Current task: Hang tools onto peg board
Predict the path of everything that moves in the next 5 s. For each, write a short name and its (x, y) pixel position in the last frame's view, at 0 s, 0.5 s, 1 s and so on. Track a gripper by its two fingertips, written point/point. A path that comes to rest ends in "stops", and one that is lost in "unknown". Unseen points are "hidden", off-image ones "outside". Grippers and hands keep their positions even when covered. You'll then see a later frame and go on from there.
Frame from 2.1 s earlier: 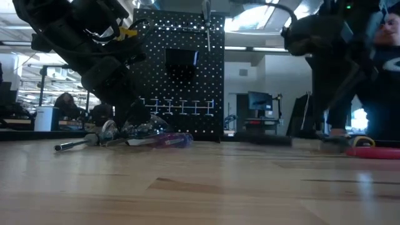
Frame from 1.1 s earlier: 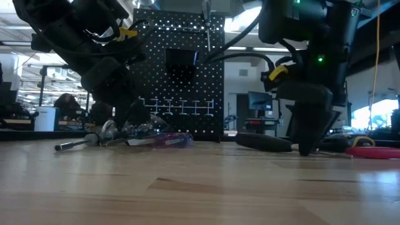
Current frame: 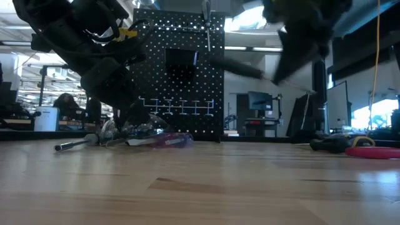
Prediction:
long black screwdriver: (256, 74) (205, 22) (202, 12) (199, 6) (194, 12) (195, 15) (197, 16) (199, 18) stops
robot's right gripper: (275, 82)/(275, 83) (213, 35)/(214, 35) (199, 9)/(200, 10) (197, 19)/(198, 20) (192, 23)/(193, 23) (194, 29)/(195, 30) (197, 34)/(198, 34) (200, 36)/(201, 37) (199, 37)/(202, 39) (197, 33)/(205, 36) (194, 17)/(202, 19)

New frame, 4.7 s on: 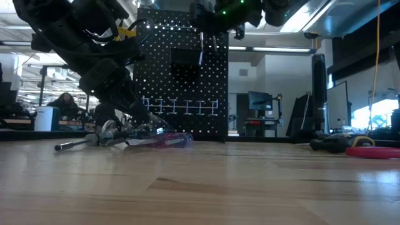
gray-handled nut driver: (88, 142) (88, 142) (88, 142) (88, 142) (88, 142) (88, 142) (85, 142) (83, 142) (88, 128) (106, 93) (124, 57)
clear safety glasses: (136, 129) (136, 129) (136, 129) (136, 129) (136, 129) (136, 129) (130, 128) (124, 127) (120, 127) (118, 128) (117, 128)
screwdriver with translucent blue handle: (162, 141) (162, 141) (162, 141) (162, 141) (162, 141) (162, 141) (171, 141) (181, 141) (187, 141) stops
robot's left gripper: (149, 116)/(148, 117) (149, 115)/(148, 116) (143, 103)/(142, 103) (108, 105)/(108, 105) (81, 125)/(88, 120) (81, 145)/(89, 145) (79, 147)/(84, 147) (76, 147)/(77, 148) (74, 138)/(74, 138) (79, 121)/(79, 121) (100, 84)/(100, 84)
robot's right gripper: (197, 30)/(204, 32) (193, 6)/(201, 8) (203, 51)/(207, 54) (198, 83)/(203, 82) (198, 82)/(203, 82) (198, 82)/(203, 82) (198, 82)/(203, 82) (198, 83)/(203, 83) (199, 83)/(204, 84) (204, 89)/(211, 90) (223, 97)/(227, 96)

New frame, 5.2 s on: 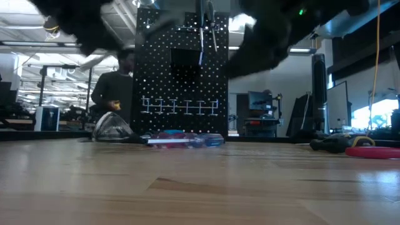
gray-handled nut driver: (131, 43) hidden hidden hidden hidden hidden hidden hidden hidden (184, 2) (186, 7)
robot's left gripper: (125, 49)/(125, 49) outside outside outside outside outside outside outside outside (116, 45)/(114, 40) (120, 40)/(118, 34)
robot's right gripper: (223, 73)/(228, 78) outside outside outside outside outside outside outside outside (181, 7)/(182, 8) (188, 26)/(189, 27)

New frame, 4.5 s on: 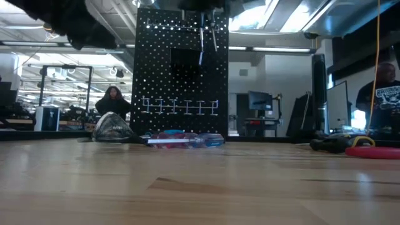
gray-handled nut driver: (184, 2) (186, 7) (189, 12) (192, 17) (191, 19) stops
robot's left gripper: (116, 45)/(114, 40) (120, 40)/(118, 34) (120, 39)/(119, 33) (120, 39)/(118, 33) (120, 39)/(118, 33) (120, 39)/(118, 33) (120, 39)/(118, 33) (120, 39)/(118, 33) (121, 44)/(120, 39) (122, 47)/(120, 43) (122, 47)/(120, 43)
robot's right gripper: (181, 7)/(182, 8) (188, 26)/(189, 27) (183, 35)/(184, 35) (187, 45)/(188, 45) (186, 48)/(190, 50) (185, 38)/(192, 40) (193, 40)/(201, 40) (207, 19)/(213, 20) (268, 59)/(275, 61) (325, 117)/(333, 112) (324, 136)/(337, 136)

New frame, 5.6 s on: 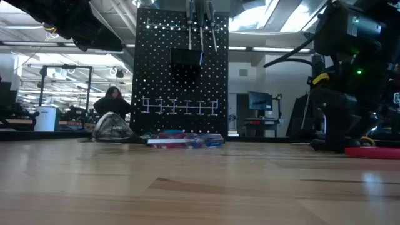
dark screwdriver with contoured handle: (326, 145) (324, 144) (291, 107) (257, 75) (242, 64) (238, 70) (239, 74) (240, 72) (241, 69) (208, 27) (189, 1)
robot's left gripper: (122, 47)/(120, 43) (122, 47)/(120, 42) (125, 39)/(123, 32) (153, 27)/(149, 25) (193, 48)/(190, 57) (206, 53)/(204, 64) (206, 65)/(202, 73) (205, 67)/(202, 75) (201, 76)/(200, 76) (186, 54)/(186, 54) outside
robot's right gripper: (328, 147)/(342, 147) (331, 147)/(338, 147) (303, 114)/(306, 115) (260, 70)/(263, 76) (253, 61)/(254, 71) (250, 69)/(254, 80) (248, 63)/(251, 76) (250, 65)/(253, 78) (246, 65)/(250, 79) outside/(260, 25) (257, 37)/(262, 51)

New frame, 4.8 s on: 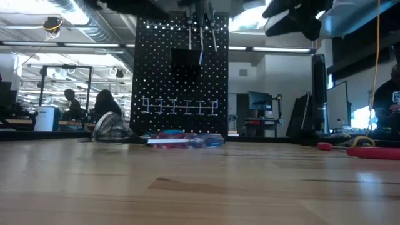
dark screwdriver with contoured handle: (189, 1) hidden hidden (153, 2) (157, 4) (157, 8) (156, 15) (155, 18) stops
robot's left gripper: (167, 17)/(167, 17) outside (150, 5)/(150, 5) (149, 17)/(149, 17) (158, 23)/(158, 23) (155, 26)/(156, 26) (155, 34)/(156, 34) (156, 37)/(157, 36) (156, 38)/(159, 34) (147, 30)/(151, 27) (135, 22)/(139, 19)
robot's right gripper: (263, 19)/(266, 36) (245, 59)/(253, 69) (234, 81)/(244, 88) (239, 80)/(250, 90) (240, 80)/(251, 91) (242, 78)/(252, 90) (242, 78)/(252, 90) (242, 78)/(252, 90) (243, 80)/(253, 91) stops

